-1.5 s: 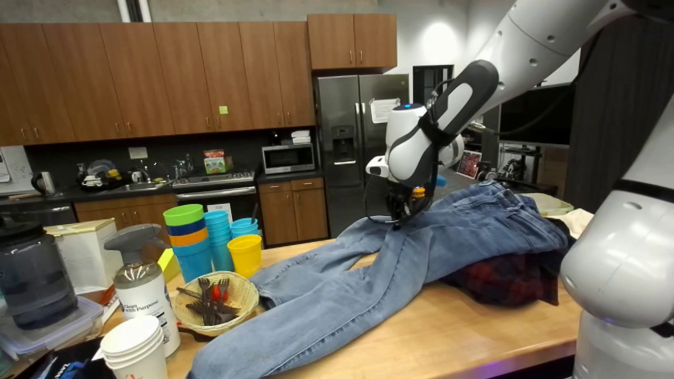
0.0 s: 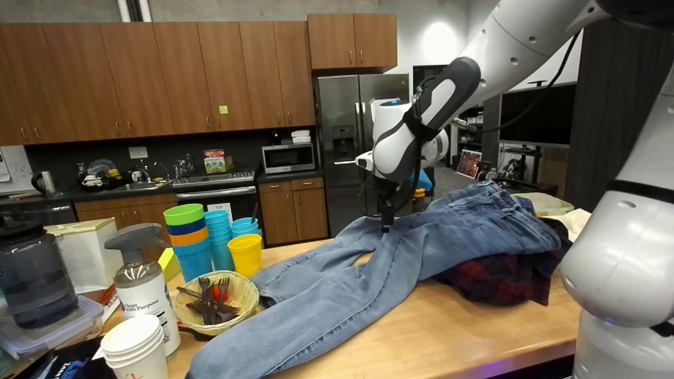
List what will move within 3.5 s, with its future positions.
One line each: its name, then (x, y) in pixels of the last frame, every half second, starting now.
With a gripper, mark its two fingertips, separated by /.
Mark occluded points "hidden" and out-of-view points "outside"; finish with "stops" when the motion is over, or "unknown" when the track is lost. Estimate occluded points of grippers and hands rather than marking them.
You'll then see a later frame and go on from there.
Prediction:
gripper: (380, 214)/(385, 232) (401, 200)/(398, 216) (425, 192)/(413, 206) (433, 188)/(414, 200) (434, 179)/(414, 191) (436, 165)/(415, 177) stops

